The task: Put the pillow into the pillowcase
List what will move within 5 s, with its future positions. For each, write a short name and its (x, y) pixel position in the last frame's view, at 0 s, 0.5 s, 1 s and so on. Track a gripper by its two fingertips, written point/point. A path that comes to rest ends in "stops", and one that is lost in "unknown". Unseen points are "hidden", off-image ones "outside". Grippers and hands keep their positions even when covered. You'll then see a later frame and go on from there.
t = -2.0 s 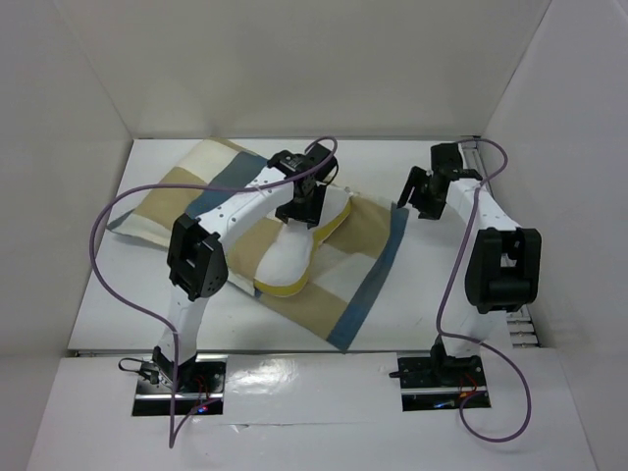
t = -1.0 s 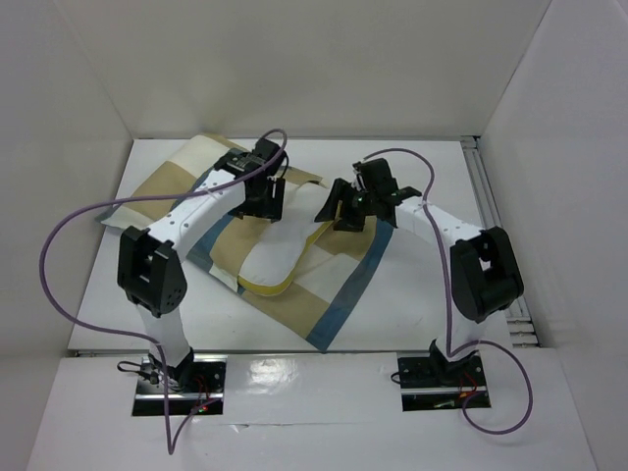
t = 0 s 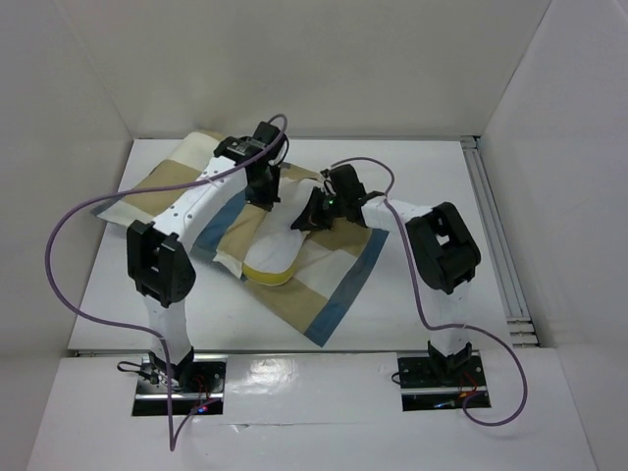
white pillow with yellow band: (241, 212) (257, 220) (261, 258) (261, 260) (261, 263) (263, 245) (263, 243) (273, 235) (282, 235) (292, 238) (301, 239)
blue, tan and cream checked pillowcase: (251, 226) (259, 231) (250, 266) (249, 267) (249, 267) (247, 263) (244, 263) (260, 260) (273, 257) (280, 253) (289, 248)
robot's left gripper: (271, 210)/(271, 210) (299, 209)/(299, 209) (293, 213)/(314, 212) (287, 228)/(319, 225) (301, 242)/(301, 242) (290, 215)/(290, 215) (287, 214)/(287, 214) (283, 210)/(283, 210) (283, 216)/(283, 216) (292, 223)/(292, 223) (312, 241)/(312, 241)
robot's right gripper: (292, 227)/(292, 227) (296, 210)/(296, 210) (296, 213)/(313, 223) (357, 201)/(378, 214) (357, 217)/(380, 228) (314, 230)/(330, 231) (284, 233)/(292, 234) (334, 219)/(334, 219) (353, 221)/(353, 221) (381, 216)/(381, 216) (383, 199)/(383, 199)

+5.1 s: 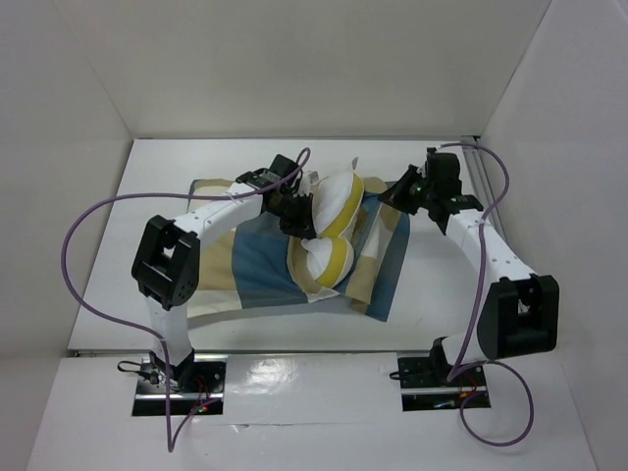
white pillow with yellow band: (302, 239) (302, 241) (305, 249) (302, 252) (295, 252) (300, 249) (327, 243) (324, 240) (324, 222) stops
blue, tan and cream checked pillowcase: (290, 247) (288, 249) (293, 254) (292, 255) (285, 256) (290, 254) (316, 245) (315, 242) (334, 222) (330, 220) (325, 219)
robot's left gripper: (313, 242)/(313, 242) (319, 251)/(319, 251) (327, 252)/(327, 252) (328, 244)/(328, 244) (302, 256)/(313, 261) (287, 242)/(302, 246) (283, 252)/(293, 252) (313, 252)/(313, 252) (312, 198)/(312, 198) (306, 205)/(317, 204) (322, 257)/(342, 261)
robot's right gripper: (381, 196)/(381, 196) (388, 177)/(388, 177) (364, 141)/(364, 141) (357, 181)/(357, 181) (370, 198)/(370, 198) (369, 197)/(369, 197) (372, 190)/(372, 190) (369, 185)/(369, 185) (375, 190)/(375, 190) (368, 209)/(389, 219) (356, 237)/(378, 247)

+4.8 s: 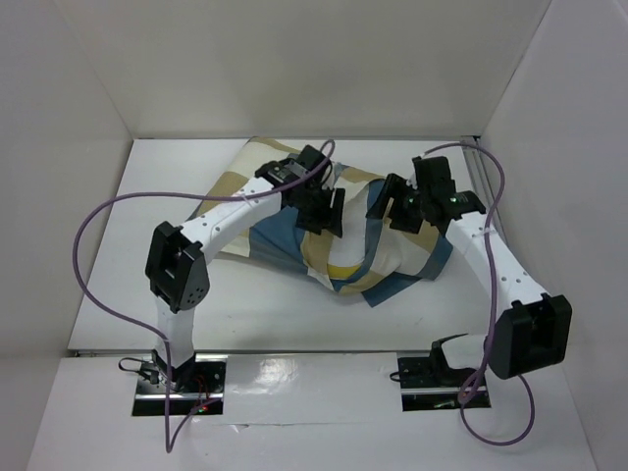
robot's left gripper: (320, 232)/(341, 234) (321, 262)/(338, 266) (343, 237)/(359, 239) (344, 233)/(358, 232) (345, 233)/(356, 232) (318, 212)/(337, 211) (320, 213)/(338, 213) (337, 219)/(349, 219) (340, 207)/(340, 207) stops
robot's right gripper: (367, 215)/(389, 225) (361, 263)/(364, 264) (373, 255)/(373, 255) (377, 248)/(377, 248) (353, 228)/(353, 228) (369, 226)/(386, 232) (362, 221)/(382, 228) (372, 219)/(372, 219) (349, 214)/(368, 219) (368, 213)/(368, 213) (353, 238)/(378, 238)

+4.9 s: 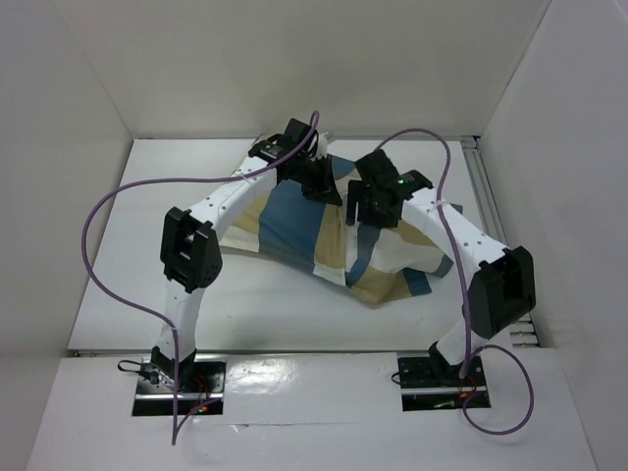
white pillow with yellow band: (330, 222) (330, 220) (329, 222) (328, 224) (328, 224) (326, 226) (326, 228) (341, 236) (336, 234) hidden hidden
blue, tan and cream checked pillowcase: (330, 222) (329, 220) (328, 222) (328, 224) (328, 224) (326, 226) (327, 229) (342, 238) (337, 235) (331, 228) (324, 220)
robot's left gripper: (341, 204)/(341, 204) (340, 207)/(340, 207) (339, 210)/(339, 210) (339, 211)/(339, 211) (339, 211)/(339, 211) (337, 215)/(337, 215) (336, 207)/(336, 207) (357, 209)/(357, 209) (346, 211)/(346, 211) (345, 211)/(345, 211) (338, 206)/(338, 206)
robot's right gripper: (351, 223)/(378, 226) (368, 233)/(368, 233) (363, 217)/(363, 217) (347, 214)/(379, 218) (368, 229)/(368, 229) (354, 210)/(354, 210) (340, 213)/(368, 217) (380, 231)/(380, 231) (358, 212)/(358, 212) (359, 242)/(364, 244) (330, 219)/(330, 219)

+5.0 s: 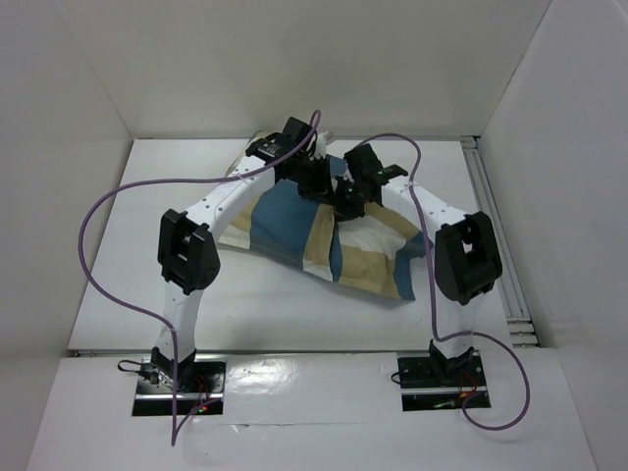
white pillow with yellow band: hidden hidden (344, 211) (343, 211) (339, 213) (314, 221) (302, 225) stops
blue, tan and cream checked pillowcase: (324, 220) (342, 215) (347, 211) (346, 211) (342, 213) (317, 221) (305, 225) stops
robot's left gripper: (337, 205)/(337, 205) (348, 203)/(348, 203) (345, 207)/(365, 205) (219, 261)/(241, 244) (232, 263)/(249, 250) (214, 244)/(214, 244) (187, 255)/(187, 255) (187, 255)/(187, 255) (188, 255)/(188, 255) (192, 251)/(192, 251) (192, 249)/(192, 249)
robot's right gripper: (330, 219)/(330, 219) (362, 210)/(392, 221) (396, 240)/(425, 259) (390, 240)/(419, 258) (392, 236)/(421, 254) (396, 246)/(425, 265) (392, 289)/(412, 314) (382, 277)/(388, 292) (392, 273)/(397, 293) (388, 286)/(388, 314) (383, 281)/(380, 293)

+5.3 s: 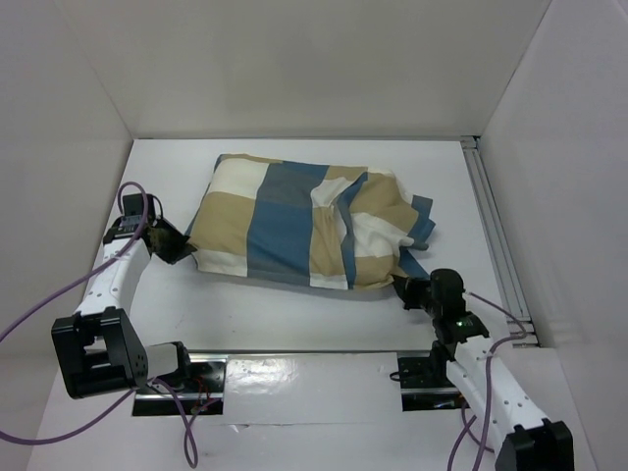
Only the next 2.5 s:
blue, tan and cream checked pillowcase: (308, 223) (315, 202) (319, 199) (320, 213) (315, 204) (314, 203)
robot's left gripper: (194, 249)/(194, 249) (177, 158)/(177, 158) (127, 128)/(127, 128) (157, 145)/(167, 125) (179, 168)/(199, 150) (189, 182)/(209, 165)
robot's right gripper: (392, 277)/(392, 277) (448, 157)/(448, 157) (472, 123)/(472, 123) (415, 121)/(440, 141) (444, 134)/(474, 156) (451, 170)/(483, 191)

